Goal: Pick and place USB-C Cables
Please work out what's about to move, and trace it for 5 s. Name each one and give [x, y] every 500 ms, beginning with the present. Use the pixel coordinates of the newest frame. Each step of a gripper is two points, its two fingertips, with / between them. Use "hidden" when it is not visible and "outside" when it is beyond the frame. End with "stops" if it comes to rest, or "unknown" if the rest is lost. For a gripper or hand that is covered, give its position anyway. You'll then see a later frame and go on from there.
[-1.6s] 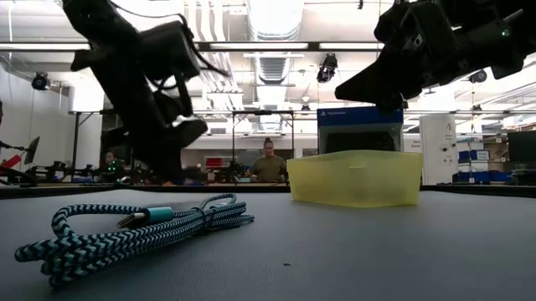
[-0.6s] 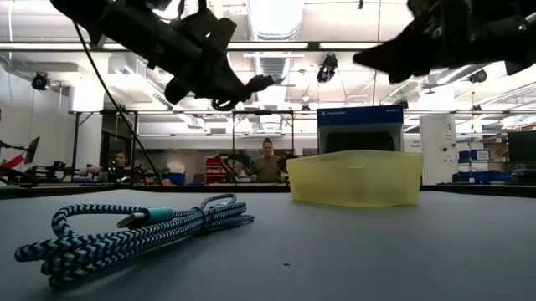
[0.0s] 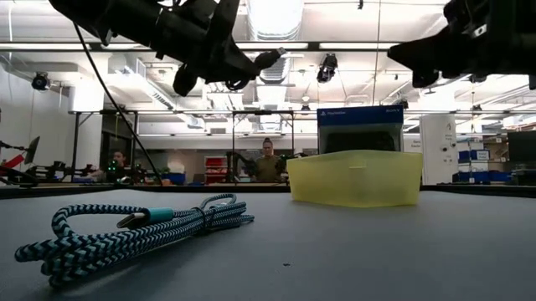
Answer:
black coiled USB-C cable: [250, 70] [259, 50] [269, 30] [277, 15] [278, 19] [278, 23] [278, 29] [278, 31] [287, 42] [327, 81] [376, 90]
robot's left gripper: [255, 74]/[256, 73] [269, 46]/[270, 44] outside outside outside [294, 18]/[295, 16] [294, 21]/[295, 19] [294, 22]/[295, 18] [292, 49]/[297, 34] [263, 87]/[266, 75] [250, 66]/[254, 58]
robot's right gripper: [388, 50]/[387, 51] [397, 58]/[395, 59] [397, 36]/[395, 38] [355, 24]/[354, 25] [328, 3]/[326, 6] outside/[299, 8] outside/[284, 2] outside outside/[282, 4] [308, 74]/[309, 78] [353, 91]/[355, 96]

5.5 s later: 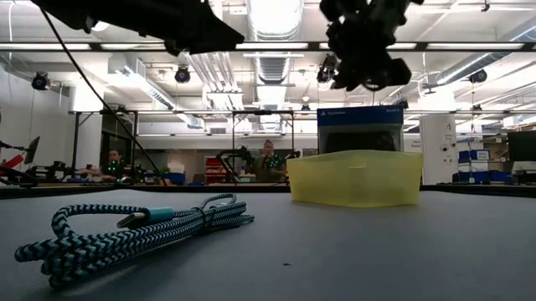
black coiled USB-C cable: [367, 74] [356, 149] hidden hidden hidden hidden hidden hidden hidden hidden hidden
robot's left gripper: [234, 45]/[242, 40] [232, 44]/[239, 39] [227, 45]/[233, 41] [227, 45]/[234, 41] [227, 45]/[234, 41] [227, 45]/[234, 41] [226, 49]/[234, 41] [221, 67]/[230, 49] [223, 99]/[236, 69] [161, 120]/[178, 100] [178, 139]/[188, 125]
robot's right gripper: [338, 81]/[341, 87] [323, 131]/[328, 135] [327, 153]/[331, 156] [327, 157]/[332, 159] [325, 158]/[331, 162] [320, 154]/[331, 161] [326, 99]/[328, 105] [320, 42]/[318, 47] outside outside outside

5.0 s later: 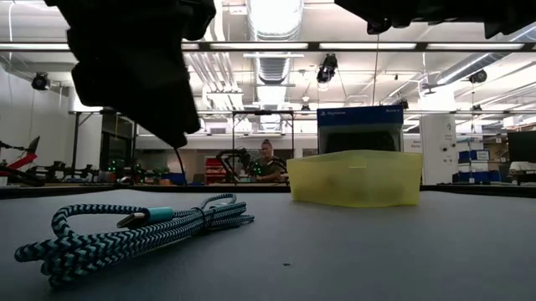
teal and black braided USB-C cable: [134, 236] [134, 236] [134, 236] [118, 234] [116, 217] [207, 55] [254, 10] [262, 19] [264, 23] [266, 27] [273, 32]
robot's left gripper: [178, 139]/[188, 125] [230, 155]/[255, 135] [191, 200]/[217, 188] [175, 236]/[195, 231] [176, 217]/[177, 217] [262, 24]/[263, 22] outside outside outside outside outside
robot's right gripper: outside outside [336, 1]/[334, 3] [336, 4]/[334, 5] [335, 10]/[334, 12] outside outside [303, 1]/[304, 4] outside outside outside

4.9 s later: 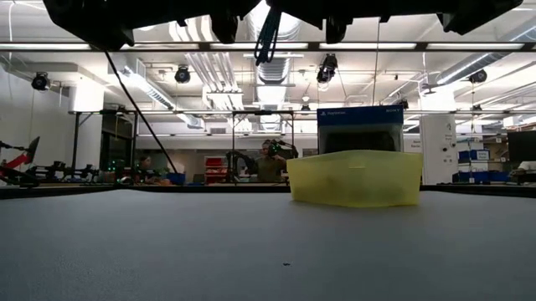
teal and black braided USB-C cable: [268, 30] [294, 37] [320, 44] [343, 59] [352, 103] [357, 130] [354, 150] [352, 160] [352, 167] [352, 171] hidden
robot's left gripper: outside outside [267, 9]/outside [246, 1]/outside outside outside stops
robot's right gripper: outside [273, 1]/[273, 2] [305, 29]/[305, 30] [326, 56]/[328, 58] [335, 109]/[336, 110] [340, 150]/[341, 150] [334, 156]/[335, 157] [328, 169]/[329, 170] [323, 174]/[324, 174] [324, 179]/[326, 179] [327, 173]/[333, 175]

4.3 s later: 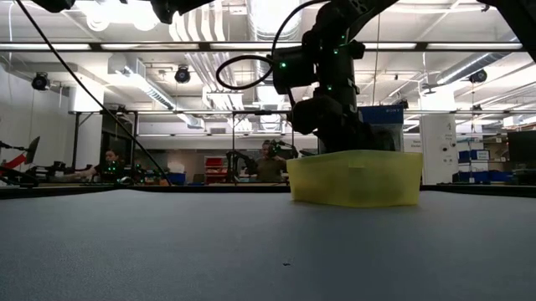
robot's left gripper: outside outside outside outside [220, 11]/outside [223, 33]/[225, 19] [220, 37]/[221, 23] [188, 34]/[185, 25] [166, 33]/[165, 31] [155, 29]/[155, 29] [136, 40]/[136, 40]
robot's right gripper: [325, 179]/[326, 179] [323, 178]/[327, 180] [330, 147]/[336, 151] [302, 83]/[304, 87] [286, 60]/[286, 62] [311, 43]/[311, 44] [347, 34]/[346, 35] [376, 43]/[376, 44] [379, 47]/[378, 47] [385, 47]/[385, 47] [401, 48]/[401, 48]

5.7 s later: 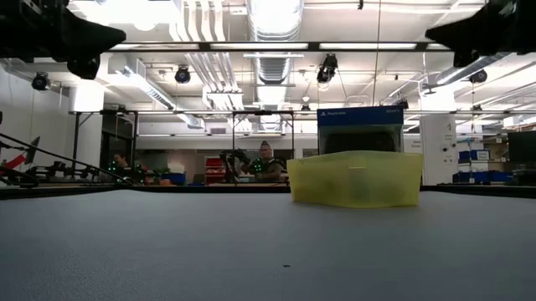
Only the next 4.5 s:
robot's left gripper: [124, 40]/[124, 40] [125, 46]/[125, 46] [131, 76]/[131, 76] [134, 82]/[134, 82] stops
robot's right gripper: [427, 45]/[427, 45] [422, 65]/[422, 65] [413, 98]/[413, 98] [407, 109]/[407, 109] stops

